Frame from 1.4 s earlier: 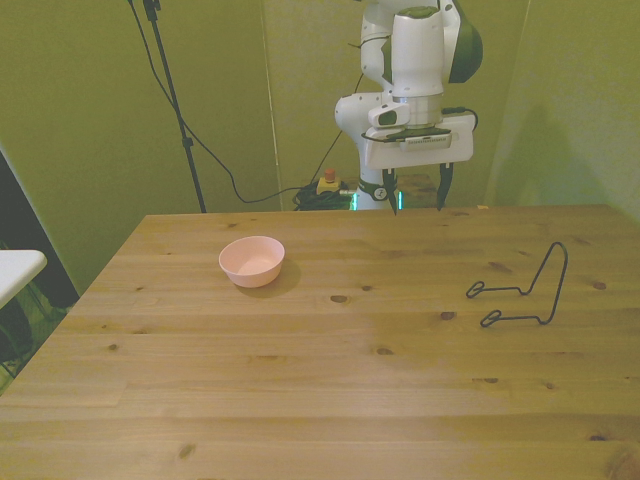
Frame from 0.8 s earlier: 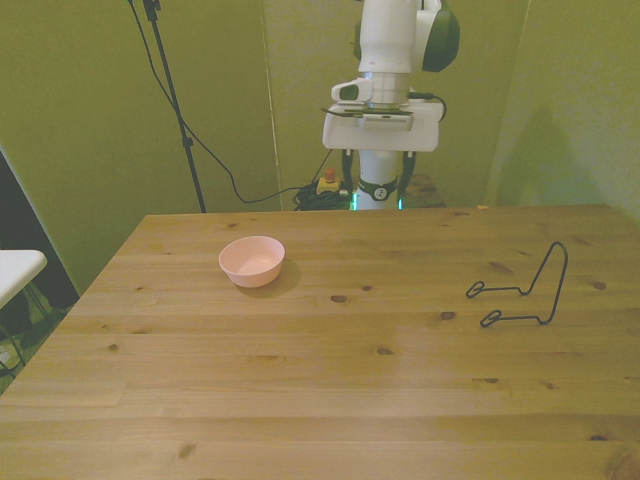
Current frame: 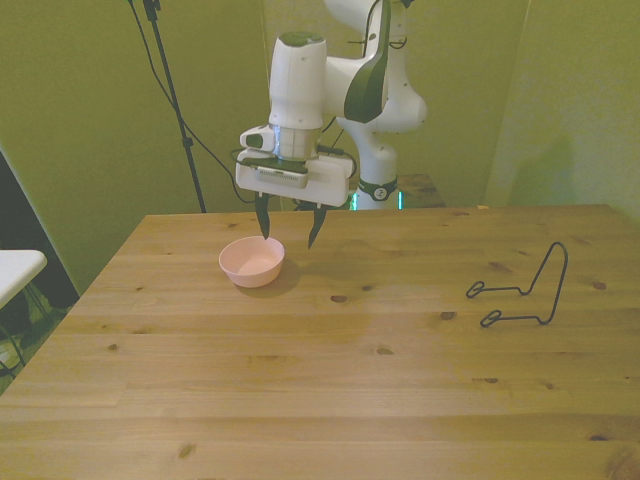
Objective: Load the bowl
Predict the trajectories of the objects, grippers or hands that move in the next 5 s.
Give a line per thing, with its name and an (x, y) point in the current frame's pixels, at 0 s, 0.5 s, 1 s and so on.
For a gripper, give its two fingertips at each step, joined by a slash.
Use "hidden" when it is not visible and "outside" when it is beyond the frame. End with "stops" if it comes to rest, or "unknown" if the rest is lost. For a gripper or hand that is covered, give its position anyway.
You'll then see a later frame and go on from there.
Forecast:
pink bowl: (252, 261) (252, 261) (252, 261) (252, 261) (258, 261) (340, 236) (403, 232) (456, 240) (491, 248) (512, 257) (522, 268)
gripper: (270, 231)/(310, 239) (259, 262)/(296, 272) (262, 264)/(294, 272) (273, 268)/(290, 272) (283, 265)/(284, 265) (332, 220)/(332, 220) (428, 214)/(428, 214) (485, 213)/(485, 213) (513, 214)/(513, 214) (527, 226)/(527, 226) (537, 237)/(537, 237)

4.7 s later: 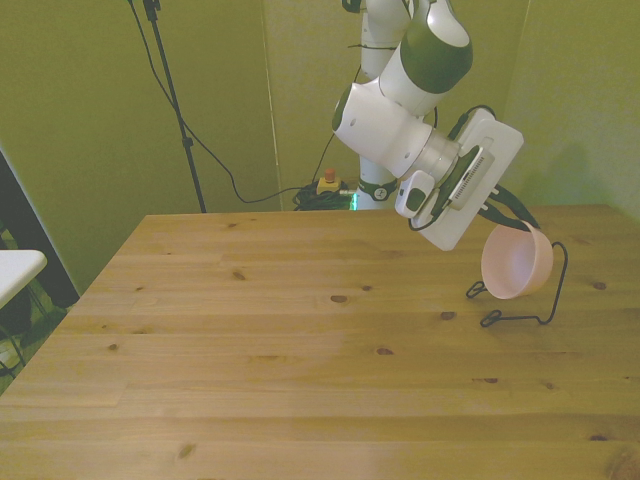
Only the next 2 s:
pink bowl: (517, 260) (524, 272) (527, 277) stops
gripper: (531, 228)/(531, 228) (537, 240)/(537, 240) (542, 245)/(542, 245) (539, 248)/(539, 248) (539, 249)/(539, 249)

